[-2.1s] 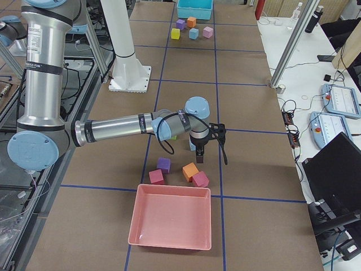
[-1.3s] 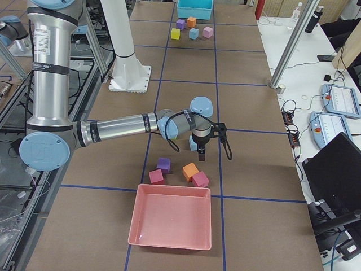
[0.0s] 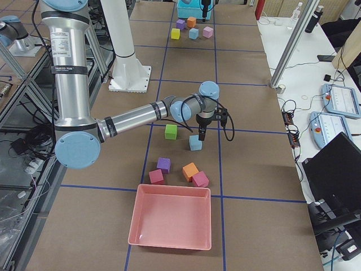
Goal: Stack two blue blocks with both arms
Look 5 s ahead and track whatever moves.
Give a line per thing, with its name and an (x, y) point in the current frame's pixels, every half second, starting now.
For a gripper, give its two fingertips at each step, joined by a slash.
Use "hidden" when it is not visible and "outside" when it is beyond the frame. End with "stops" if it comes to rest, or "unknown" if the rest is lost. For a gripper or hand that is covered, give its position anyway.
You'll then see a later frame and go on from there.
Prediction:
robot's left gripper: (205, 16)/(203, 21) (202, 19)/(200, 24) (200, 20)/(198, 24) (199, 20)/(197, 24) (199, 20)/(196, 24) (199, 20)/(196, 24) (199, 20)/(196, 24) (198, 21)/(195, 25) (197, 23)/(193, 28) (196, 25)/(192, 30) (196, 26)/(192, 31)
robot's right gripper: (202, 125)/(201, 139) (198, 126)/(198, 139) (198, 128)/(198, 141) (196, 131)/(197, 144) (195, 131)/(197, 144) (195, 132)/(197, 145) (195, 133)/(197, 146) (194, 135)/(196, 147) stops

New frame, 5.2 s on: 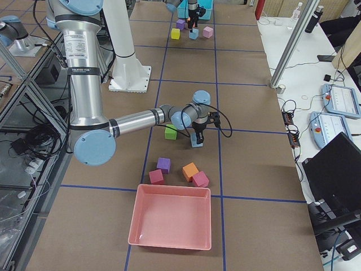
light blue block: (196, 140) (200, 129) (203, 117) (200, 103) (196, 89) (196, 82) (199, 79) (202, 77) stops
robot's left gripper: (196, 26)/(191, 31) (195, 27)/(191, 32) (196, 30)/(192, 34) (196, 31)/(193, 34) (195, 31)/(192, 34) (196, 29)/(194, 33) (201, 30)/(201, 35) (205, 33)/(205, 38) (206, 35)/(207, 39) (207, 40)/(209, 44) (206, 51)/(207, 56)
robot's right gripper: (196, 135)/(198, 143) (200, 129)/(202, 137) (203, 113)/(205, 120) (201, 99)/(202, 106) (196, 86)/(197, 92) (197, 78)/(197, 83) (203, 75)/(203, 80) (203, 73)/(203, 78) (203, 73)/(203, 79) (210, 70)/(210, 79) (217, 74)/(218, 83)

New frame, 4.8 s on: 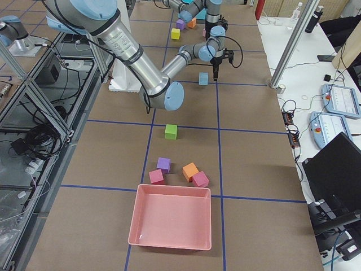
robot's left gripper: (207, 46)/(209, 50) (205, 57)/(207, 62) (206, 62)/(207, 67) (207, 65)/(208, 70) (206, 66)/(207, 71) (207, 63)/(209, 70) (215, 49)/(215, 55) (221, 22)/(218, 27) (221, 4)/(217, 8) outside/(211, 1) outside/(207, 1)
robot's right gripper: (215, 71)/(215, 80) (219, 77)/(220, 87) (220, 81)/(221, 90) (220, 82)/(221, 92) (220, 82)/(221, 92) (221, 81)/(222, 91) (227, 80)/(228, 93) (223, 99)/(223, 112) (209, 129)/(209, 145) (197, 147)/(195, 164) (187, 157)/(183, 175)

